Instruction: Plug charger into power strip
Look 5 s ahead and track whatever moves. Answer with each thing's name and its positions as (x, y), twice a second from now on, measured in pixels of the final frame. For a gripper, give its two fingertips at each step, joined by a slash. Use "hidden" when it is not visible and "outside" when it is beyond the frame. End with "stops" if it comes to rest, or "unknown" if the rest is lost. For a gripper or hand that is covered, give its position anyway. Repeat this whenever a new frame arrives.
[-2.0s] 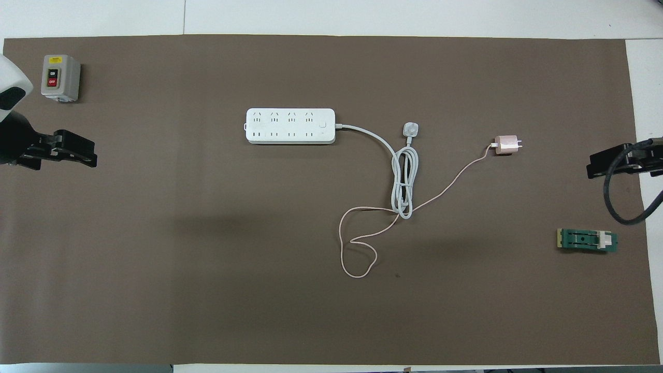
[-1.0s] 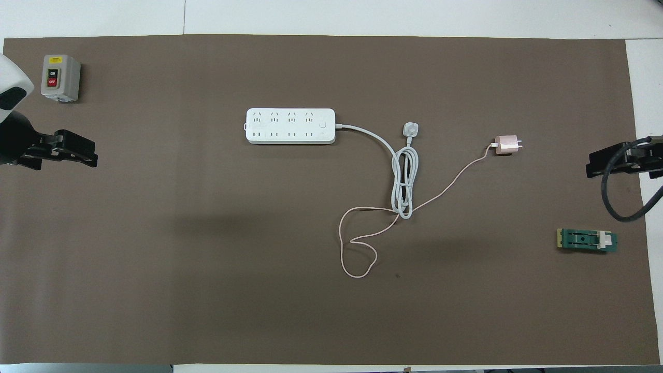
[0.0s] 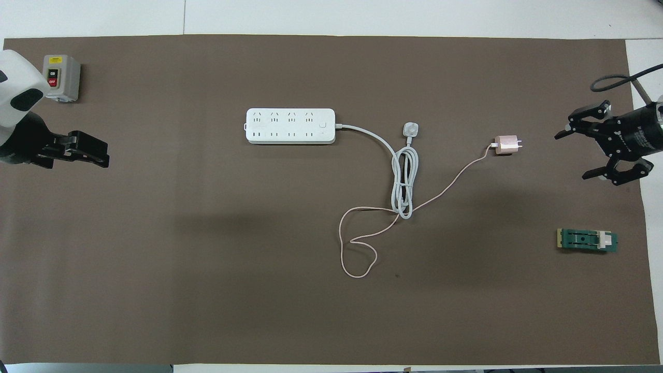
pink charger with cable: (507, 145) (507, 145) (507, 145) (507, 145) (507, 145) (507, 145) (506, 144) (505, 142) (497, 138) (456, 123) (400, 118)
robot's left gripper: (103, 161)/(50, 163) (116, 162)/(64, 162) (153, 164)/(107, 164) (182, 156)/(155, 169) (207, 139)/(202, 158) (219, 130)/(226, 148) (241, 129)/(251, 145) (266, 131)/(272, 144) (272, 129)/(276, 141) (275, 130)/(279, 143) (277, 131)/(280, 144)
robot's right gripper: (584, 173)/(558, 137) (556, 170)/(544, 133) (538, 170)/(530, 134) (525, 165)/(518, 129) (517, 164)/(511, 129) (510, 161)/(503, 127) (510, 159)/(504, 127) (507, 152)/(504, 133) (503, 148)/(499, 130) (460, 132)/(456, 114) (405, 127)/(402, 107)

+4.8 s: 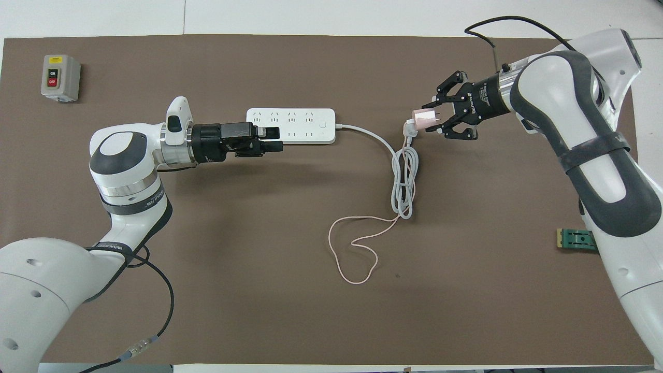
pink charger with cable: (425, 118) (365, 118) (325, 123) (290, 128) (280, 130) (280, 130) (280, 129) (277, 126) (269, 120) (227, 121) (178, 132)
robot's left gripper: (277, 132)/(281, 144) (273, 129)/(277, 142) (269, 129)/(274, 141) (271, 131)/(276, 143) (272, 132)/(277, 144) (272, 133)/(277, 142) (280, 135)/(282, 138) (278, 133)/(280, 136) (270, 126)/(271, 128) (228, 114)/(227, 120) (168, 135)/(165, 143)
robot's right gripper: (429, 128)/(426, 109) (367, 128)/(365, 108) (313, 135)/(313, 114) (295, 138)/(295, 117) (285, 141)/(284, 120) (285, 141)/(285, 120) (285, 141)/(285, 120) (286, 143)/(287, 115) (304, 142)/(307, 100) (372, 126)/(373, 83) (458, 132)/(447, 88)

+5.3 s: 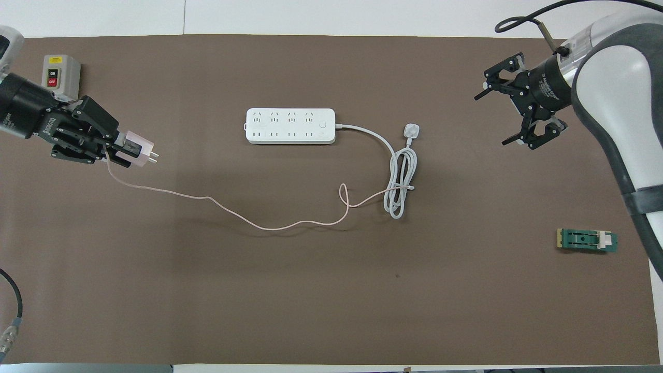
pink charger with cable: (138, 149) (98, 167) (102, 165) (116, 150) (138, 125) (190, 117) hidden hidden hidden hidden hidden
robot's left gripper: (136, 154)/(129, 162) (99, 173)/(86, 178) (105, 170)/(89, 177) (115, 164)/(98, 174) (152, 121)/(142, 135) (207, 114)/(205, 128) (249, 126)/(250, 139) (266, 132)/(267, 144) (264, 125)/(265, 137) (261, 123)/(262, 135) (257, 120)/(258, 131)
robot's right gripper: (505, 139)/(480, 99) (546, 138)/(505, 113) (572, 131)/(524, 119) (596, 129)/(544, 123) (627, 136)/(570, 132) (652, 157)/(594, 157) (654, 175)/(596, 175) (657, 175)/(597, 176) (658, 170)/(598, 171) stops

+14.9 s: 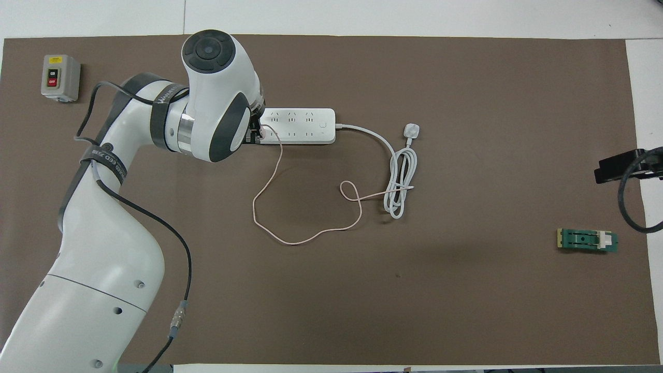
robot's left gripper: (257, 110)/(257, 133) (219, 76)/(212, 119) (138, 88)/(105, 125) (69, 105)/(26, 136) (83, 124)/(40, 152) (100, 145)/(54, 163) (94, 169)/(43, 179) (87, 179)/(33, 187) (87, 171)/(33, 171) (87, 165)/(33, 167) (84, 166)/(28, 166)

